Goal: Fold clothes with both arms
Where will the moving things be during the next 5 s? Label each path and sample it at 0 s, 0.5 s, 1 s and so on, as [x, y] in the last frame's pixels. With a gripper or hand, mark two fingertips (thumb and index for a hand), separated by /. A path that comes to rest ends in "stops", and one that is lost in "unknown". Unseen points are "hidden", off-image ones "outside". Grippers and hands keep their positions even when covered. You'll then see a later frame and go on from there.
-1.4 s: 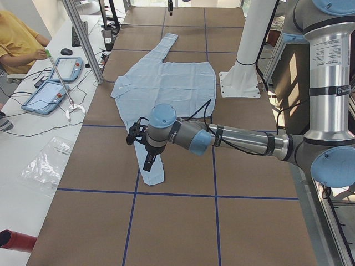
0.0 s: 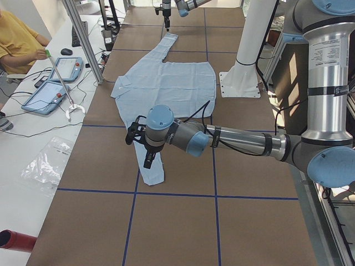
hand on the left: [46, 51]/[48, 55] [46, 51]/[48, 55] [46, 49]/[48, 50] [55, 48]/[59, 44] [64, 50]/[69, 45] [64, 52]/[70, 49] stops
robot's left gripper: [148, 165]/[154, 147] [148, 164]/[155, 146] [148, 164]/[154, 146] [148, 164]/[155, 146] [148, 164]/[154, 146] [147, 163]/[154, 146] [146, 161]/[153, 144] [146, 160]/[153, 143] [146, 160]/[154, 143] [146, 162]/[154, 145] [138, 167]/[145, 150]
robot's right gripper: [168, 31]/[167, 28] [169, 34]/[167, 31] [169, 34]/[168, 33] [168, 33]/[168, 33] [168, 37]/[168, 37] [165, 56]/[165, 56] [149, 71]/[149, 71] [144, 79]/[144, 79] [143, 81]/[143, 81] [142, 83]/[142, 82] [138, 82]/[144, 80]

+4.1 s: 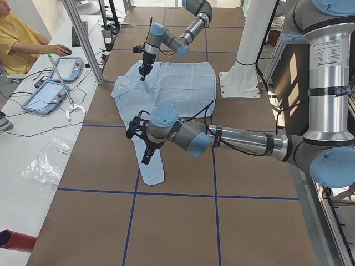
robot's left gripper: [146, 160]/[154, 143] [146, 162]/[154, 145] [135, 169]/[142, 151] [133, 186]/[137, 168] [142, 186]/[145, 168] [147, 185]/[149, 171] [148, 184]/[151, 171] [149, 185]/[151, 172] [150, 186]/[151, 174] [150, 188]/[152, 176] [151, 185]/[152, 179]
robot's right gripper: [142, 81]/[142, 81] [141, 83]/[143, 83] [138, 81]/[145, 80] [140, 77]/[147, 75] [142, 75]/[148, 74] stops

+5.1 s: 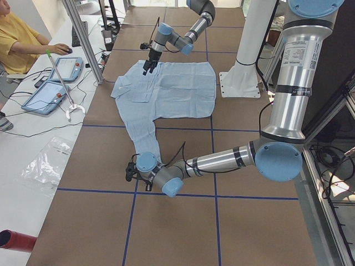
light blue shirt: [161, 99] [162, 97] [163, 94] [163, 93] [164, 91] stops
robot's left gripper: [151, 184]/[152, 180] [147, 159]/[147, 159] [146, 115]/[146, 115] [146, 81]/[146, 81] [147, 68]/[147, 68] [149, 65]/[149, 62] [155, 68]/[152, 56] [160, 76]/[156, 64] [160, 79]/[157, 67] [160, 82]/[157, 70] [160, 83]/[157, 71]
robot's right gripper: [144, 75]/[150, 73] [146, 73]/[152, 71] [150, 61]/[155, 59] [154, 51]/[158, 48] [156, 49]/[159, 46] [159, 47]/[162, 45] [168, 50]/[171, 48] [187, 58]/[191, 56] [202, 63]/[207, 60] [208, 66]/[212, 62] [207, 66]/[211, 62]

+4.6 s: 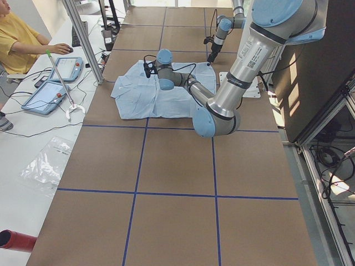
hand on the left: [65, 52]/[72, 49] [65, 52]/[72, 49] [65, 52]/[72, 49] [65, 52]/[72, 49] [65, 52]/[72, 49] [65, 52]/[71, 49] [61, 50]/[67, 48] [52, 44]/[56, 42] [47, 41]/[51, 38] stops
robot's left gripper: [160, 82]/[157, 71] [160, 83]/[157, 71] [160, 83]/[157, 72] [164, 86]/[161, 74] [184, 98]/[180, 86] [201, 109]/[196, 99] [209, 115]/[203, 105] [210, 118]/[205, 109] [210, 117]/[206, 112] [209, 115]/[208, 114] [211, 109]/[211, 108]

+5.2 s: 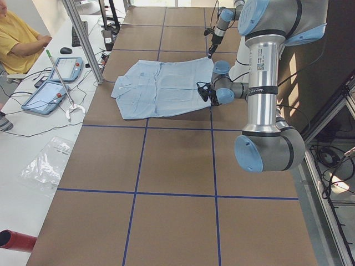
light blue shirt: [165, 88] [163, 88] [162, 88] [160, 89] [155, 89] [151, 90] [147, 90] stops
robot's left gripper: [212, 105]/[212, 105] [217, 98]/[217, 98] [213, 91]/[213, 91] [189, 85]/[189, 85] [161, 92]/[161, 91] [141, 101]/[141, 100] [129, 109]/[129, 109] [126, 112]/[126, 112] [126, 112]/[126, 112] [126, 113]/[125, 112] [125, 112]/[124, 109]
robot's right gripper: [209, 58]/[209, 58] [211, 52]/[211, 52] [207, 48]/[207, 48] [193, 48]/[193, 48] [173, 45]/[173, 45] [155, 48]/[155, 48] [144, 56]/[144, 56] [141, 56]/[141, 56] [141, 53]/[141, 53] [141, 55]/[141, 55] [141, 56]/[145, 53]

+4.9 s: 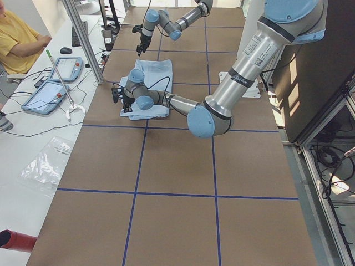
light blue shirt: [147, 90] [147, 90] [147, 90] [147, 90] [149, 89] [152, 88] [156, 86] [171, 79] [186, 73] [193, 70] [195, 71]
robot's left gripper: [125, 113]/[125, 109] [125, 111]/[124, 107] [125, 112]/[124, 108] [125, 111]/[124, 107] [125, 111]/[124, 107] [125, 111]/[125, 107] [125, 110]/[125, 106] [128, 106]/[127, 101] [141, 97]/[140, 93] [157, 93]/[156, 87] [172, 97]/[168, 89]
robot's right gripper: [140, 56]/[144, 53] [156, 56]/[162, 52] [162, 60]/[167, 57] [163, 61]/[166, 60] [166, 60]/[166, 60] [168, 58]/[168, 58] [182, 53]/[182, 53] [202, 51]/[202, 51] [225, 48]/[225, 48] [229, 47]/[231, 46] [203, 50]/[209, 47]

